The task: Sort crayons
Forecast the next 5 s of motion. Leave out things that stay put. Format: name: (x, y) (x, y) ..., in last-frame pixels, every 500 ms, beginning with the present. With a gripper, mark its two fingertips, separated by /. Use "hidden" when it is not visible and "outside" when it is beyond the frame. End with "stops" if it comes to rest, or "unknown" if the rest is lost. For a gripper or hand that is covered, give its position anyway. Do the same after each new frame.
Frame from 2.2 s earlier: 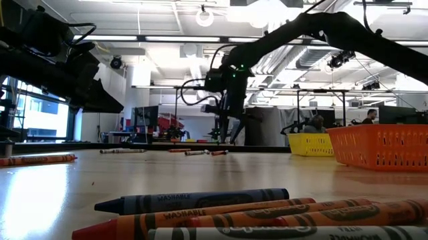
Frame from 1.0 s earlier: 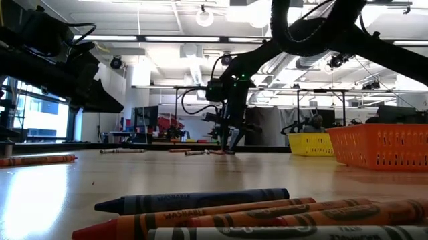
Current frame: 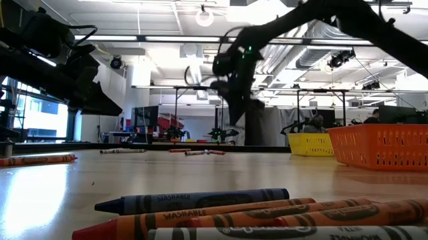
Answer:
blue crayon: (234, 126) (237, 92) (239, 91) (271, 101) (305, 97) (331, 91) (356, 86) (373, 104) (382, 124) (383, 123) hidden
robot's right gripper: (233, 123)/(233, 123) (236, 90)/(236, 90) (239, 89)/(239, 89) (271, 100)/(271, 100) (312, 91)/(312, 91) (339, 79)/(339, 79) (360, 72)/(360, 72) (380, 112)/(380, 112) (387, 123)/(387, 123) (386, 122)/(386, 122) (390, 123)/(390, 123)

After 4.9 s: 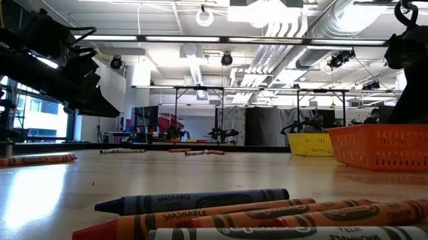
robot's left gripper: (117, 115)/(120, 114) (131, 85)/(133, 82) (147, 78)/(149, 76) (165, 93)/(171, 94) (175, 120)/(181, 121) (175, 140)/(181, 142) (175, 144)/(180, 146) (169, 147)/(175, 148) (171, 147)/(177, 148) (170, 148)/(176, 148) (170, 157)/(174, 158)
robot's right gripper: (391, 124)/(391, 124) (346, 30)/(346, 30) (326, 15)/(326, 15) (318, 42)/(321, 43) (316, 58)/(320, 59) (319, 64)/(323, 64) stops

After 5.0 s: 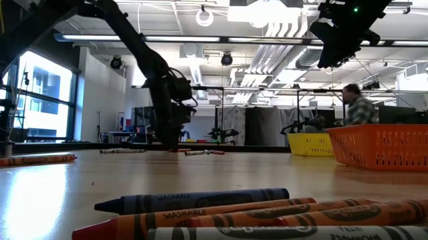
red crayon: (179, 151) (180, 151) (186, 144) (213, 106) (241, 62) (240, 41) (242, 32) (245, 26) (245, 24) (244, 25) (287, 71)
robot's left gripper: (170, 157)/(174, 158) (176, 153)/(176, 154) (182, 147)/(182, 147) (216, 104)/(216, 104) (239, 64)/(239, 64) (241, 46)/(241, 46) (243, 36)/(243, 36) (246, 32)/(246, 32) (247, 31)/(247, 31) (245, 33)/(246, 32) (243, 39)/(247, 34)
robot's right gripper: (320, 67)/(324, 67) (320, 69)/(324, 69) (320, 70)/(323, 70) (325, 79)/(328, 78) (305, 90)/(309, 90) (270, 41)/(272, 44) (246, 29)/(248, 33) (242, 21)/(244, 25) (242, 19)/(243, 21) (243, 21)/(243, 21) (276, 62)/(276, 62)

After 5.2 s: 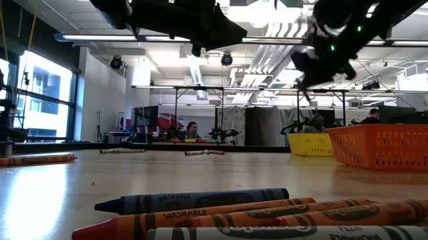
red crayon: (304, 90) (312, 114) (320, 138) (326, 149) stops
white crayon: (195, 153) (195, 153) (195, 153) (195, 153) (195, 153) (195, 153) (195, 153) (195, 153) (194, 152) (201, 133) (223, 91)
red crayon: (217, 152) (217, 152) (217, 152) (217, 152) (217, 152) (217, 152) (217, 152) (218, 152) (221, 152) (225, 152) (226, 152)
robot's left gripper: (243, 40)/(247, 34) (242, 43)/(246, 38) (240, 48)/(244, 43) (231, 68)/(236, 65) (196, 110)/(201, 110) (188, 147)/(192, 148) (189, 150)/(194, 151) (186, 159)/(190, 159) (185, 161)/(185, 161) (196, 134)/(196, 134) (222, 92)/(222, 92)
robot's right gripper: (301, 89)/(301, 89) (319, 130)/(319, 130) (319, 141)/(321, 140) (307, 121)/(313, 122) (297, 63)/(301, 69) (298, 56)/(301, 63) (298, 55)/(301, 62) (298, 55)/(301, 62) (298, 55)/(300, 61) (300, 62)/(303, 68) (289, 81)/(293, 85)

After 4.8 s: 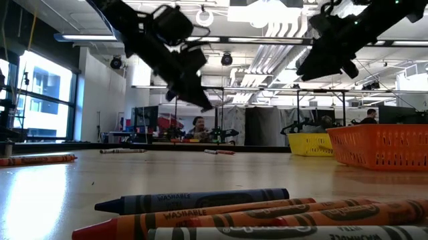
white crayon: (215, 107) (235, 69) (248, 38) (249, 33) (249, 31) (254, 35) (279, 59) (317, 59) hidden hidden hidden
robot's left gripper: (213, 107)/(213, 107) (235, 66)/(235, 66) (244, 44)/(244, 44) (246, 37)/(246, 37) (246, 36)/(246, 36) (246, 36)/(247, 35) (245, 38)/(249, 33) (243, 42)/(247, 37) (241, 48)/(246, 43) stops
robot's right gripper: (297, 76)/(302, 80) (266, 57)/(269, 62) (257, 35)/(259, 41) (255, 21)/(257, 29) (255, 19)/(256, 22) (255, 18)/(255, 18) (274, 45)/(274, 45) (346, 26)/(346, 26) outside outside outside

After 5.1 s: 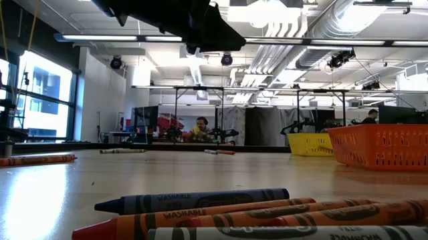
white crayon: (211, 152) (211, 152) (211, 152) (211, 152) (211, 152) (211, 152) (211, 152) (213, 152) (214, 140) (216, 111) (217, 93)
blue crayon: (193, 201) (193, 201) (193, 201) (193, 201) (193, 201) (193, 201) (193, 201) (189, 201) (183, 200) stops
red crayon: (194, 219) (194, 219) (194, 219) (194, 219) (194, 219) (194, 219) (194, 219) (212, 216) (239, 211) stops
robot's left gripper: (242, 47)/(245, 44) (237, 58)/(240, 55) (209, 99)/(213, 99) (195, 117)/(195, 119) (202, 140)/(199, 143) (207, 141)/(204, 143) (211, 145)/(208, 147) (204, 159)/(200, 159) (202, 156)/(201, 156) (208, 128)/(208, 128) (199, 78)/(199, 78)
robot's right gripper: outside outside (340, 52)/(343, 51) (326, 63)/(327, 61) (326, 51)/(327, 50) (326, 46)/(327, 46) (325, 49)/(326, 48) (325, 54)/(327, 53) (325, 55)/(327, 54) (325, 55)/(327, 54) (337, 55)/(339, 54)

